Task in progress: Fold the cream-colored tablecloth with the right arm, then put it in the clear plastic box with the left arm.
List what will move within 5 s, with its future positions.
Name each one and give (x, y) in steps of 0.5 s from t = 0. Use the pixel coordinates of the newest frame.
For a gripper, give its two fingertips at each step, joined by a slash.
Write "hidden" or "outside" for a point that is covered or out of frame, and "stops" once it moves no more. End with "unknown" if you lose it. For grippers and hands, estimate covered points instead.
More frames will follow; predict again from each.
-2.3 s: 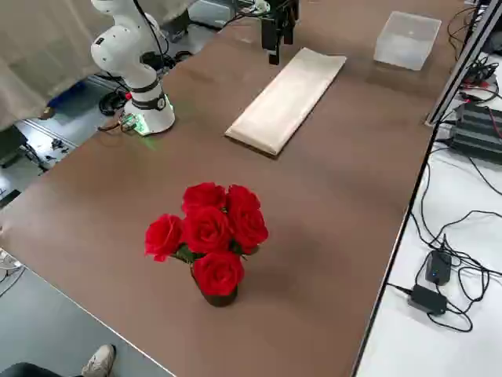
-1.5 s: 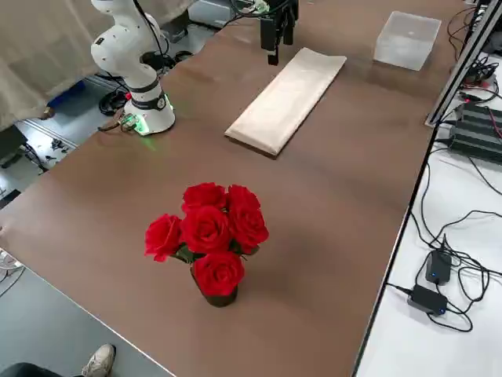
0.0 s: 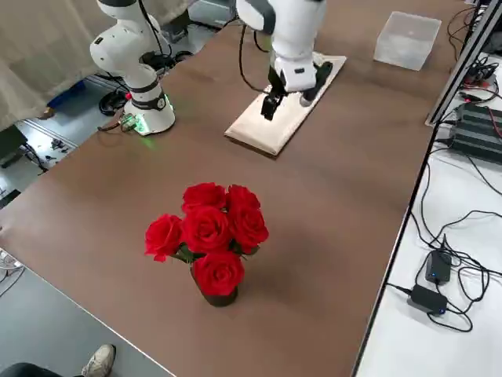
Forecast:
robot's right gripper: (269, 117)/(284, 95) (258, 134)/(273, 113) (255, 149)/(270, 130) (248, 149)/(263, 132) (251, 147)/(265, 130) (250, 146)/(264, 131) (249, 146)/(262, 130) (248, 146)/(262, 130) (248, 146)/(261, 131) (250, 144)/(259, 134) (252, 142)/(257, 136)

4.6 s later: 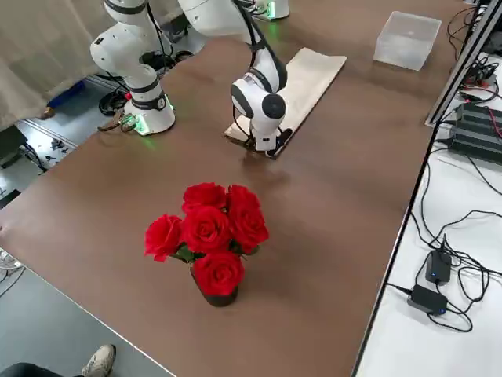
cream-colored tablecloth: (287, 101) (287, 101) (287, 100) (288, 99) (291, 96) (294, 93) (294, 89) (292, 86) (291, 82) (291, 78) (292, 74)
robot's right gripper: (250, 144)/(258, 135) (252, 142)/(256, 137) (254, 139)/(255, 139) (256, 138)/(257, 137) (261, 128)/(262, 127) (266, 113)/(266, 112) (268, 99)/(269, 98) (269, 86)/(270, 85) (272, 69)/(273, 68) (275, 60)/(276, 59) (280, 48)/(281, 48)

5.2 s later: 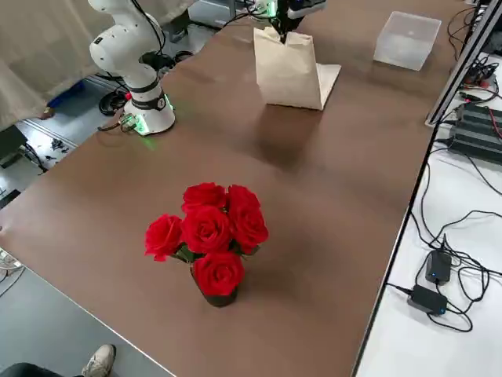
cream-colored tablecloth: (292, 72) (293, 67) (294, 71) (295, 75) (297, 76) (298, 75) (299, 76) (301, 77) (303, 77) stops
robot's right gripper: (283, 43)/(284, 43) (286, 34)/(286, 34) (289, 44)/(289, 44) (289, 45)/(290, 45) (292, 44)/(293, 43) (296, 38)/(297, 37) (296, 39)/(297, 39) (301, 43)/(302, 42) (305, 44)/(305, 43) (306, 44)/(307, 43) (303, 47)/(304, 47)

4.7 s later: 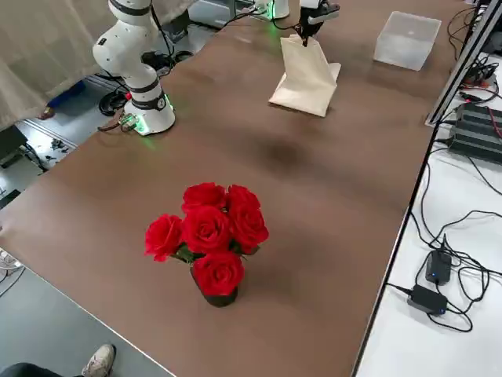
robot's left gripper: outside outside outside outside outside outside outside outside outside (342, 29)/(345, 28) (340, 50)/(342, 50)
robot's right gripper: (305, 46)/(306, 46) (302, 48)/(303, 48) (301, 54)/(302, 53) (302, 54)/(303, 53) (302, 54)/(310, 50) (304, 51)/(318, 46) (309, 47)/(321, 43) (311, 46)/(321, 43) (317, 52)/(328, 48) (320, 52)/(332, 46) (314, 62)/(325, 54)

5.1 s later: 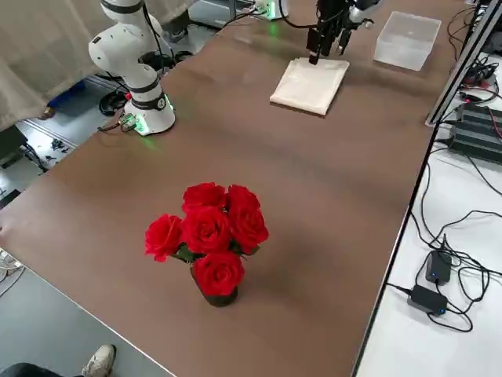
cream-colored tablecloth: (310, 85) (310, 85) (310, 85) (311, 80) (313, 72) (315, 64) (316, 61) (316, 62) (315, 62) stops
robot's left gripper: (339, 54)/(340, 53) (331, 62)/(333, 62) (330, 66)/(332, 66) (329, 70)/(331, 70) (330, 69)/(331, 69) (335, 48)/(335, 48) (342, 30)/(342, 29) (334, 36)/(335, 35) (328, 45)/(329, 44) (319, 59)/(320, 57) (315, 68)/(315, 66)
robot's right gripper: (313, 63)/(324, 55) (304, 68)/(315, 59) (293, 78)/(309, 66) (291, 77)/(309, 61) (294, 79)/(313, 62) (290, 72)/(309, 54) (278, 54)/(297, 37) (271, 63)/(290, 45) (277, 57)/(296, 40) (284, 52)/(301, 35) (284, 52)/(300, 34)

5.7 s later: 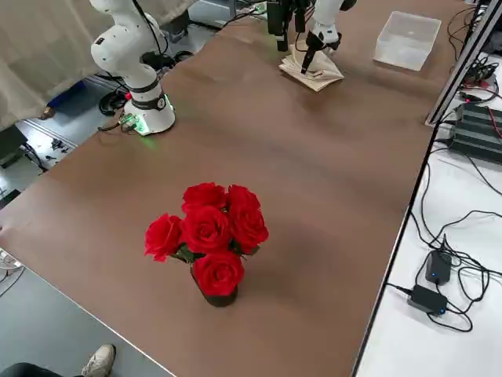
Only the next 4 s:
robot's left gripper: (303, 71)/(306, 64) (302, 68)/(307, 59) (314, 58)/(320, 48) (343, 29)/(348, 23) (336, 24)/(345, 26) (328, 34)/(339, 40) (329, 45)/(340, 52) (328, 56)/(338, 63) (325, 60)/(335, 67)

